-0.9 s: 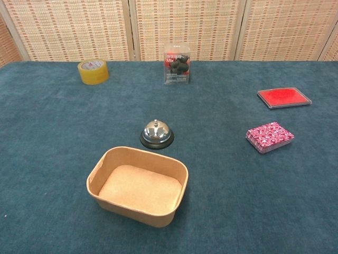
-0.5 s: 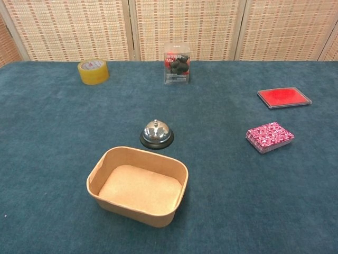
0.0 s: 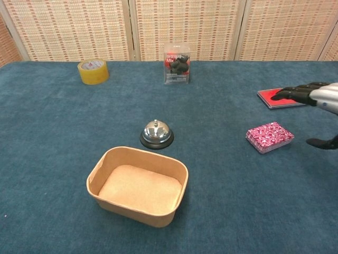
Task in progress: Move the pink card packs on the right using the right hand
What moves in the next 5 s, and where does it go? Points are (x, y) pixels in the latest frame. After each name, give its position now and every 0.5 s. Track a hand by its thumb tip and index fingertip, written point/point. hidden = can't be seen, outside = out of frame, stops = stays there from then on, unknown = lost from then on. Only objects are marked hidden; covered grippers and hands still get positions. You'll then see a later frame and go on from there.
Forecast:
pink patterned card pack: (270, 135) (270, 135) (270, 135) (271, 136) (269, 133) (250, 124) (222, 125) (213, 130) stops
silver and black robot hand: (307, 141)/(272, 98) (292, 145)/(260, 109) (281, 147)/(255, 119) (277, 147)/(258, 128) (275, 144)/(257, 124) (256, 136)/(238, 115) (229, 136)/(212, 115) (219, 139)/(197, 107) (265, 138)/(232, 104) (286, 146)/(249, 113) (281, 149)/(250, 125)

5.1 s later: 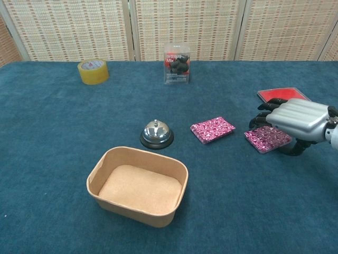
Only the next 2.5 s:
pink patterned card pack: (268, 138) (269, 139) (268, 136) (268, 148) (271, 178) (270, 185)
silver and black robot hand: (278, 149)/(250, 127) (277, 148)/(255, 131) (276, 146)/(255, 127) (279, 158)/(253, 139) (286, 186)/(253, 166) (286, 193)/(252, 174)

